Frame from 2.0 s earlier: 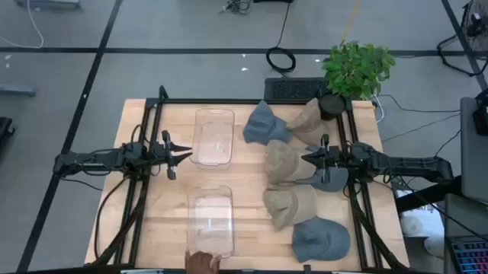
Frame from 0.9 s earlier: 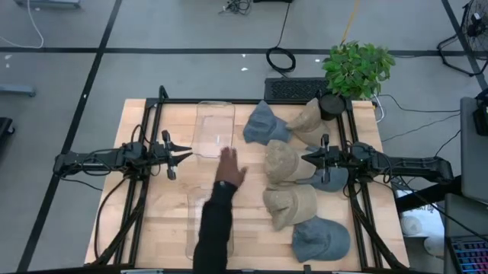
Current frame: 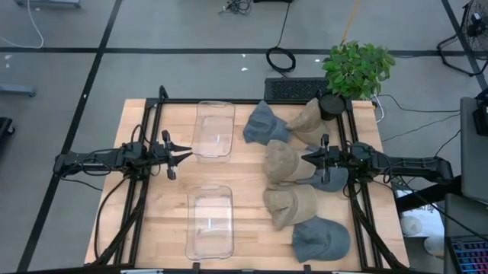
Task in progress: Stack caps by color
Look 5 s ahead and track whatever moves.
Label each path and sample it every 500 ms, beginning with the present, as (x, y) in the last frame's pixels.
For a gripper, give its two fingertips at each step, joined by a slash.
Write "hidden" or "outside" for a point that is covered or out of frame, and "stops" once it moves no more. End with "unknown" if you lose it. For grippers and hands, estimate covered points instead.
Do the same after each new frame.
blue-gray cap: (322, 170) (322, 170) (322, 170) (322, 170) (322, 171) (322, 171) (322, 171) (322, 171) (322, 172) (323, 169) (322, 159)
tan cap: (288, 162) (288, 162) (288, 162) (288, 162) (288, 162) (288, 162) (288, 162) (288, 162) (288, 162) (284, 162) (277, 161)
robot's right gripper: (300, 159)/(300, 159) (300, 159)/(300, 159) (300, 160)/(300, 160) (301, 157)/(301, 157) (300, 155)/(300, 148) (320, 167)/(326, 156) (320, 174)/(327, 164) (321, 174)/(327, 166) (324, 170)/(325, 170) (322, 168)/(322, 167) (317, 158)/(317, 158)

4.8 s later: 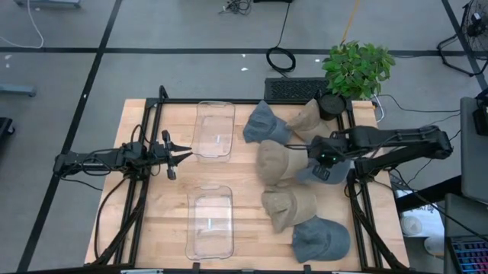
blue-gray cap: (323, 163) (319, 154) (309, 149) (299, 143) (288, 139) (272, 140) (268, 138) (264, 135) (262, 134) (260, 132) (258, 131)
tan cap: (280, 161) (274, 161) (279, 162) (285, 163) (289, 164) stops
robot's left gripper: (192, 150)/(193, 154) (192, 149)/(193, 154) (192, 149)/(193, 154) (192, 149)/(193, 154) (192, 149)/(193, 154) (190, 147)/(191, 151) (187, 140)/(187, 144) (217, 128)/(219, 141) (228, 121)/(231, 129) (240, 126)/(240, 133) (242, 130)/(238, 136)
robot's right gripper: (319, 160)/(319, 160) (318, 151)/(318, 151) (306, 144)/(306, 144) (296, 138)/(296, 138) (294, 137)/(294, 137) (277, 139)/(277, 139) (271, 138)/(271, 138) (268, 133)/(268, 133) (265, 131)/(265, 131) stops

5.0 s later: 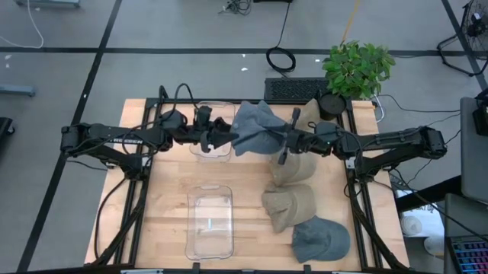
blue-gray cap: (258, 131) (258, 130) (257, 130) (257, 129) (229, 121) (219, 134) (226, 163) (225, 166) (229, 165) (233, 164) (233, 164)
robot's left gripper: (242, 130)/(238, 136) (244, 121)/(241, 129) (241, 115)/(244, 123) (243, 121)/(243, 125) (237, 121)/(237, 122) (226, 125)/(226, 126) (224, 151)/(224, 152) (223, 171)/(222, 171) (225, 168)/(224, 169) (228, 159)/(227, 159) (228, 159)/(227, 159)
robot's right gripper: (263, 128)/(263, 128) (263, 128)/(263, 128) (263, 128)/(263, 128) (263, 128)/(263, 128) (263, 129)/(264, 127) (262, 130)/(266, 120) (262, 134)/(263, 124) (252, 147)/(251, 138) (253, 161)/(249, 152) (253, 170)/(248, 161) (251, 167)/(247, 160)

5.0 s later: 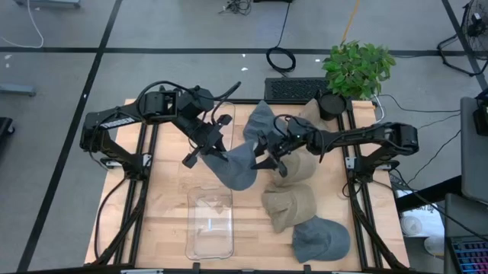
blue-gray cap: (233, 164) (232, 153) (231, 142) (230, 132) (222, 129) (213, 127) (215, 128) (217, 129) (219, 129) stops
robot's left gripper: (228, 159)/(227, 159) (237, 144)/(236, 147) (223, 107)/(224, 127) (207, 112)/(207, 130) (190, 108)/(191, 127) stops
robot's right gripper: (251, 167)/(247, 160) (249, 165)/(249, 164) (247, 154)/(247, 154) (245, 140)/(245, 140) (224, 138)/(224, 138) (222, 132)/(222, 132) (221, 139)/(221, 139) (222, 139)/(222, 138) (225, 140)/(225, 133) (232, 136)/(234, 126) (228, 127)/(230, 117)

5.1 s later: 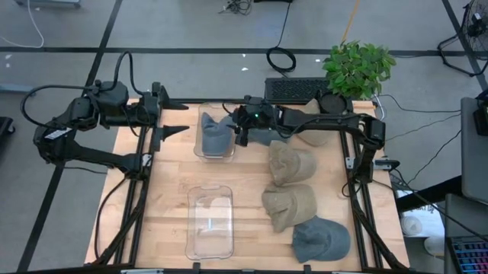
robot's left gripper: (188, 108)/(189, 126) (188, 108)/(189, 126) (189, 101)/(189, 119) (193, 97)/(195, 114) (205, 94)/(210, 110) (208, 113)/(213, 125) (208, 114)/(210, 119) (205, 115)/(206, 118) (209, 125)/(210, 128) (221, 135)/(221, 136) (223, 142)/(223, 143)
robot's right gripper: (227, 125)/(229, 117) (228, 133)/(228, 133) (266, 131)/(266, 131) (298, 134)/(298, 134) (300, 131)/(300, 131) (296, 148)/(296, 148) (300, 141)/(300, 141) (305, 122)/(305, 122) (307, 115)/(307, 115) (302, 117)/(302, 117) (302, 117)/(302, 117)

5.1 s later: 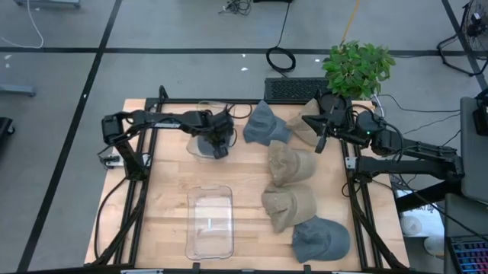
robot's left gripper: (223, 141)/(223, 141) (218, 123)/(219, 124) (199, 117)/(199, 118) (194, 134)/(194, 135) (190, 137)/(190, 138) (193, 140)/(192, 141) (192, 132)/(192, 133) stops
robot's right gripper: (302, 117)/(302, 117) (302, 117)/(302, 117) (302, 117)/(302, 117) (302, 117)/(302, 117) (302, 117)/(302, 117) (301, 117)/(301, 117) (296, 119)/(296, 119) (284, 115)/(284, 115) (274, 129)/(280, 119) (267, 133)/(272, 123) (267, 127)/(271, 119)

